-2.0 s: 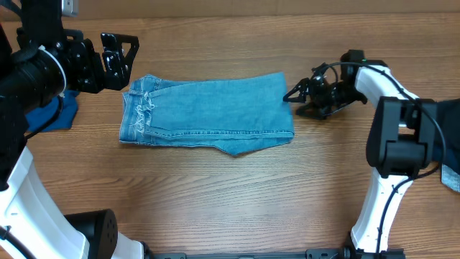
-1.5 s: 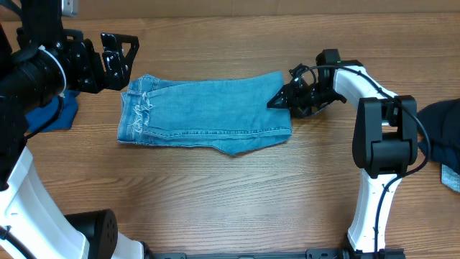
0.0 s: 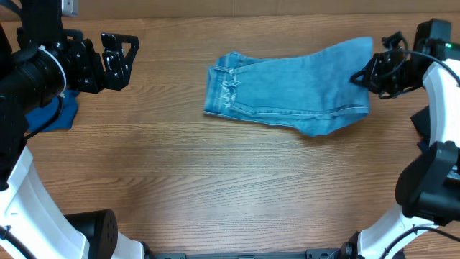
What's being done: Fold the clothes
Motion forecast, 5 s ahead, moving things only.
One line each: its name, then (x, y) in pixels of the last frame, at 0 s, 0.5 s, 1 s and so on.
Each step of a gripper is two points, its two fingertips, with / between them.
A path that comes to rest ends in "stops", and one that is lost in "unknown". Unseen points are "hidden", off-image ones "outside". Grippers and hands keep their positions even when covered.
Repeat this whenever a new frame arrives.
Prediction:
blue denim shorts: (291, 89) (298, 82) (290, 79) (263, 80) (251, 82) (250, 79) (245, 82) (236, 88) (231, 90) stops
robot's right gripper: (354, 80)/(354, 80) (369, 70)/(369, 70) (306, 55)/(306, 55) (263, 57)/(263, 57) (244, 74)/(244, 74) (295, 46)/(295, 46) (241, 63)/(241, 63) (224, 80)/(224, 80) (216, 93)/(217, 93) (194, 104)/(208, 104) (191, 102)/(199, 101)

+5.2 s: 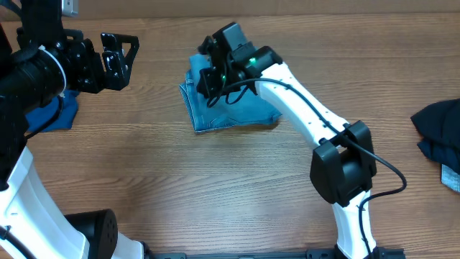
robot's left gripper: (84, 37)/(138, 43) (84, 37)/(138, 43) (84, 37)/(138, 43) (84, 37)/(138, 43) (84, 37)/(138, 43) (84, 37)/(138, 43) (84, 37)/(138, 43) (84, 37)/(138, 43) (84, 37)/(138, 43) (78, 28)/(132, 31) (124, 64)/(156, 48)
robot's right gripper: (201, 90)/(201, 90) (234, 102)/(234, 102) (228, 98)/(229, 98) (210, 62)/(210, 62) (203, 86)/(203, 86) (210, 78)/(215, 78) (220, 110)/(225, 110) (218, 114)/(229, 114) (281, 33)/(312, 37) (382, 23)/(422, 40) (379, 26)/(418, 43)

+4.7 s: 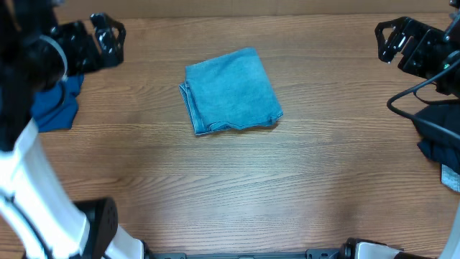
blue denim shorts: (231, 93) (231, 93) (231, 93) (231, 93) (231, 93) (231, 93) (234, 92) (232, 94) (205, 62) (130, 55) (50, 62)
robot's left gripper: (77, 40)/(126, 29) (143, 81)/(169, 64) (173, 108)/(194, 93) (179, 110)/(200, 96) (191, 110)/(213, 95) (197, 108)/(216, 93) (207, 104)/(211, 100) (206, 102)/(207, 101) (192, 54)/(193, 53) (114, 45)/(115, 44) (16, 59)/(17, 57)

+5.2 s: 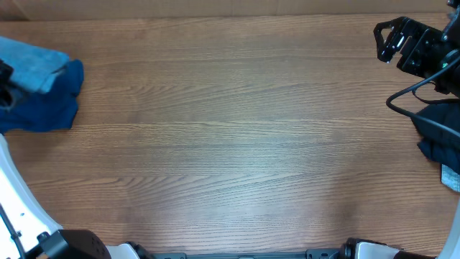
blue denim shorts: (25, 65) (19, 62) (18, 61) (32, 67) (29, 61) (28, 57) (33, 70) (34, 79) (33, 92) (33, 96) (33, 96)
robot's left gripper: outside outside outside outside outside (5, 73)/(5, 71) outside (4, 81)/(5, 78) outside outside outside

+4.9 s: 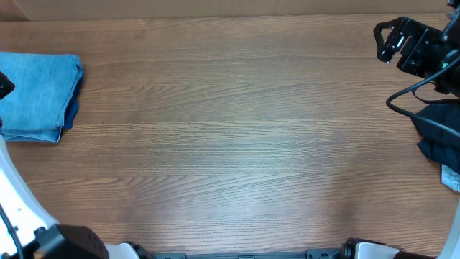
robot's left gripper: outside outside outside/(7, 108) outside/(8, 68) (109, 52)/(147, 49) (134, 65)/(179, 68) stops
robot's right gripper: (379, 26)/(418, 43) (379, 26)/(418, 43) (379, 26)/(418, 43) (379, 26)/(418, 43) (379, 26)/(418, 43) (379, 26)/(418, 43) (379, 26)/(418, 43) (379, 26)/(418, 43) (380, 36)/(423, 51) (370, 86)/(423, 87) (338, 153)/(379, 154)

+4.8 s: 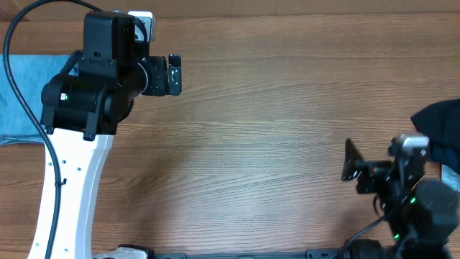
robot's left gripper: (131, 65)/(177, 68) (131, 65)/(177, 68) (131, 65)/(177, 68) (131, 65)/(177, 68) (131, 65)/(177, 68) (128, 37)/(178, 53) (127, 118)/(170, 133) (147, 160)/(183, 175) (151, 164)/(186, 178) stops
robot's right gripper: (347, 138)/(392, 139) (331, 159)/(369, 160) (324, 163)/(361, 164) stops

